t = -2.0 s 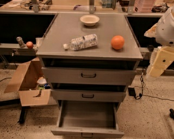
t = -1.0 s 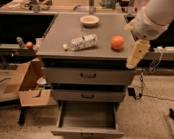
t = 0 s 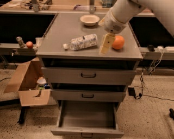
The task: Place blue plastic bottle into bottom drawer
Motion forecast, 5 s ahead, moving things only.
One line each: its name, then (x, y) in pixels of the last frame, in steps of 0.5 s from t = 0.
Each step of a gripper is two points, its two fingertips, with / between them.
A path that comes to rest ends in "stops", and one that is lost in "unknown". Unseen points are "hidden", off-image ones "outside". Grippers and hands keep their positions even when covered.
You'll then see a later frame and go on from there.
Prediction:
robot gripper with yellow fingers: (102, 54)/(99, 24) (93, 51)/(94, 25) (88, 52)/(90, 28) (83, 52)/(86, 30) (78, 51)/(80, 32) (72, 49)/(74, 34) (66, 45)/(68, 38) (66, 47)/(68, 38) (65, 51)/(68, 35) (66, 55)/(69, 32) (68, 53)/(70, 30)

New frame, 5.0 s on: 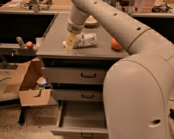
clear plastic bottle with blue-white label: (80, 41) (80, 41) (80, 41) (80, 41) (80, 39) (76, 37) (73, 37) (74, 48) (76, 53) (83, 63) (85, 67)
robot gripper with yellow fingers: (68, 53)/(70, 30) (74, 49)/(77, 29) (76, 48)/(80, 29) (78, 47)/(82, 30) (80, 46)/(83, 34) (77, 43)/(80, 31) (74, 45)/(77, 32) (76, 56)/(78, 43) (77, 61)/(80, 48) (84, 71)/(87, 57) (85, 75)/(88, 61)

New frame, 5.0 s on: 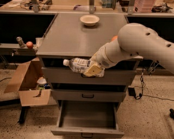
clear plastic bottle with blue-white label: (85, 67) (90, 79) (96, 91) (98, 94) (103, 101) (104, 105) (105, 107) (107, 110) (107, 112) (107, 114) (107, 114)
robot gripper with yellow fingers: (85, 75)/(88, 61) (91, 86)/(94, 73) (95, 98)/(99, 86) (97, 101)/(100, 89) (101, 106)/(105, 96) (103, 110)/(106, 101) (104, 112)/(107, 103) (106, 115)/(110, 107) (106, 117)/(110, 109) (106, 118)/(110, 111) (106, 119)/(110, 112)

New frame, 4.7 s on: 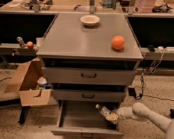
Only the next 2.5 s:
clear plastic bottle with blue-white label: (107, 114) (107, 114) (105, 116) stops
robot gripper with yellow fingers: (106, 119)/(110, 112) (106, 119)/(109, 112) (104, 119)/(108, 113) (103, 120)/(107, 114) stops

